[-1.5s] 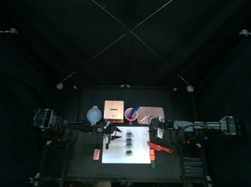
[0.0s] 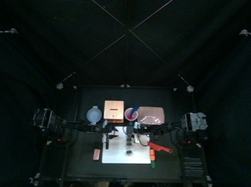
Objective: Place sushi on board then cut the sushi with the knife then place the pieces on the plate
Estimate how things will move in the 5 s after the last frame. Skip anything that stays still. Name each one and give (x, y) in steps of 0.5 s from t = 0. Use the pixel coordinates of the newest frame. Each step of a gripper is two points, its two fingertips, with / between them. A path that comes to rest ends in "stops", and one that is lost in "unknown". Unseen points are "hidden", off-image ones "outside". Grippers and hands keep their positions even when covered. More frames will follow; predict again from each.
dark green sushi piece: (129, 134) (140, 122) (147, 116) hidden (146, 116) (146, 116) (146, 116) hidden hidden hidden (146, 116)
robot's right gripper: (131, 137)/(131, 132) (140, 128)/(141, 124) (147, 118)/(150, 114) (146, 119)/(149, 113) (138, 138)/(138, 129) (133, 142)/(133, 134) (131, 144)/(131, 136) (135, 139)/(136, 134) (149, 118)/(151, 114) (152, 118)/(155, 114) (148, 121)/(152, 115)

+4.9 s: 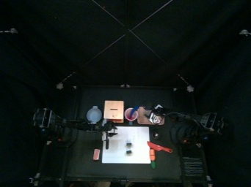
dark green sushi piece: (129, 144) (129, 144) (130, 142) (133, 138) hidden (155, 112) stops
dark green sushi piece: (129, 152) (129, 152) (129, 152) (129, 152) (129, 152) (129, 152) (129, 152) (129, 152) (129, 152) (129, 152) (132, 148)
robot's right gripper: (150, 119)/(154, 113) (138, 140)/(138, 132) (132, 147)/(132, 139) (131, 147)/(131, 142) (144, 127)/(145, 123) (156, 114)/(158, 111) (156, 115)/(160, 110) (145, 131)/(146, 124) (136, 151)/(135, 143) (131, 157)/(130, 149) (132, 154)/(132, 148)

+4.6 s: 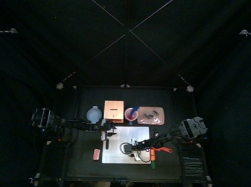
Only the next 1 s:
dark green sushi piece: (129, 152) (133, 146) (152, 122)
robot's right gripper: (131, 157)/(130, 149) (135, 150)/(134, 145) (152, 126)/(154, 121)

